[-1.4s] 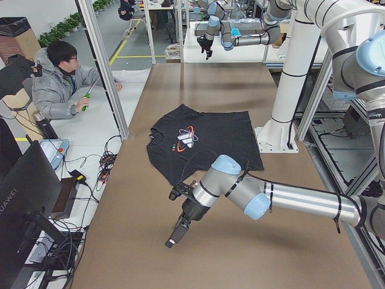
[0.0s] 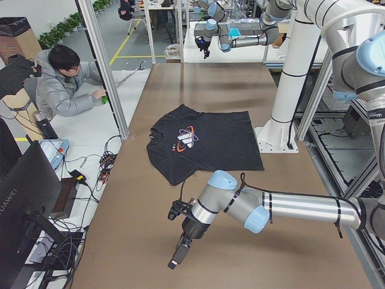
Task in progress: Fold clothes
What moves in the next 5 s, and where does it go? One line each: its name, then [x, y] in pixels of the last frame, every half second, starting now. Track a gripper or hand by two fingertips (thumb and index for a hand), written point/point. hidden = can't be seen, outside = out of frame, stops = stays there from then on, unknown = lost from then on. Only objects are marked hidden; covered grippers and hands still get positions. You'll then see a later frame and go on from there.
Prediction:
left gripper: [171, 269]/[170, 265] [168, 258]/[166, 255] [165, 248]/[163, 245] [163, 236]/[161, 233] [163, 222]/[161, 220] [164, 209]/[161, 206] [164, 198]/[161, 196] stops
right gripper: [204, 59]/[206, 58] [200, 60]/[202, 59] [197, 60]/[199, 60] [193, 65]/[195, 64] [189, 75]/[191, 74] [185, 85]/[187, 84] [182, 95]/[184, 94] [182, 103]/[184, 102] stops
hand on the left: [103, 91]/[106, 93] [101, 91]/[103, 94] [98, 91]/[100, 94] stops

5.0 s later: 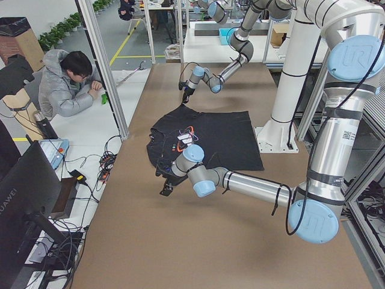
left gripper: [165, 196]/[161, 193] [165, 196]/[161, 193] [165, 196]/[161, 194] [165, 196]/[161, 194] [165, 197]/[160, 194] [164, 197]/[160, 195] [165, 196]/[161, 193] [166, 193]/[162, 190] [168, 190]/[163, 187] [172, 190]/[168, 187] [177, 190]/[172, 187]
right gripper: [182, 105]/[183, 104] [180, 105]/[181, 105] [178, 106]/[179, 106] [176, 107]/[177, 107] [176, 111]/[177, 111] [175, 115]/[176, 115] stops

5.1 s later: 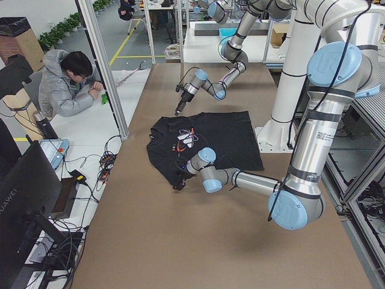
left gripper: [177, 190]/[173, 187] [178, 181]/[175, 179] [178, 172]/[176, 170] [178, 161]/[176, 160] [175, 144]/[173, 143] [170, 142]/[168, 141] [165, 141]/[163, 139] [174, 142]/[172, 141] [186, 145]/[184, 143] [197, 148]/[195, 145] [206, 151]/[203, 149]
right gripper: [175, 116]/[177, 116] [175, 115]/[178, 115] [175, 115]/[178, 115] [176, 115]/[178, 115] [178, 113]/[180, 113] [178, 113]/[180, 113] [179, 112]/[181, 112] [185, 111]/[187, 111] [192, 109]/[195, 109] [201, 108]/[204, 108] [216, 107]/[219, 107]

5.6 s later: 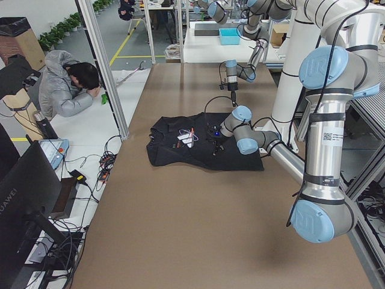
left gripper: [215, 155]/[213, 154] [216, 156]/[213, 155] [216, 157]/[213, 155] [216, 158]/[214, 156] [218, 158]/[215, 157] [233, 162]/[230, 160] [249, 166]/[245, 164] [263, 170]/[259, 167] [265, 171]/[262, 168] [268, 171]/[264, 169] [268, 173]/[265, 170]
right gripper: [233, 107]/[236, 107] [237, 108]/[239, 108] [240, 109]/[243, 109] [244, 111]/[246, 110] [244, 111]/[247, 111] [243, 111]/[245, 111] stops

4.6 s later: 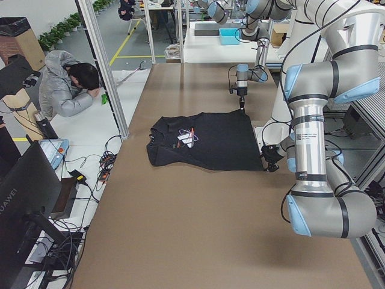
black printed T-shirt: [205, 141] [205, 141] [205, 141] [205, 141] [205, 140] [206, 139] [211, 136] [215, 135] [215, 136] [213, 136] [208, 136]
left gripper: [268, 172]/[265, 169] [268, 173]/[265, 170] [268, 174]/[265, 171] [266, 171]/[264, 169] [262, 166]/[260, 165] [258, 161]/[256, 160] [263, 148]/[261, 146] [263, 138]/[261, 136] [258, 132]/[256, 131] [247, 130]/[245, 129] [229, 131]/[227, 130]
right gripper: [241, 110]/[243, 110] [241, 110]/[243, 110] [241, 110]/[243, 110] [241, 110]/[243, 110] [243, 108]/[245, 108] [245, 106]/[247, 106] [253, 98]/[255, 98] [253, 92]/[255, 92] [247, 89]/[248, 89] [237, 88]/[239, 87] [226, 87]/[228, 87]

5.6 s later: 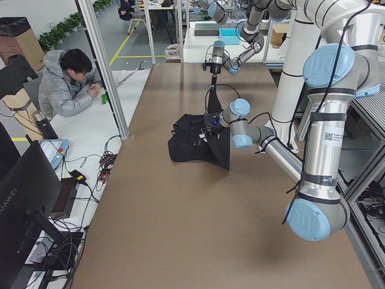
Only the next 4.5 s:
black printed T-shirt: [202, 136] [200, 136] [198, 136] [197, 136] [196, 136] [196, 138] [196, 140] stops
left gripper: [208, 132]/[206, 131] [198, 138]/[197, 137] [189, 144]/[187, 142] [185, 146]/[183, 144] [184, 146]/[182, 144] [186, 148]/[184, 146] [188, 150]/[185, 148] stops
right gripper: [212, 87]/[214, 87] [205, 87]/[207, 87] [197, 88]/[199, 88] [193, 89]/[195, 89] [191, 89]/[192, 89] [190, 90]/[192, 90] [189, 92]/[192, 92] [195, 96]/[198, 96] [205, 102]/[208, 102] [215, 108]/[218, 108]

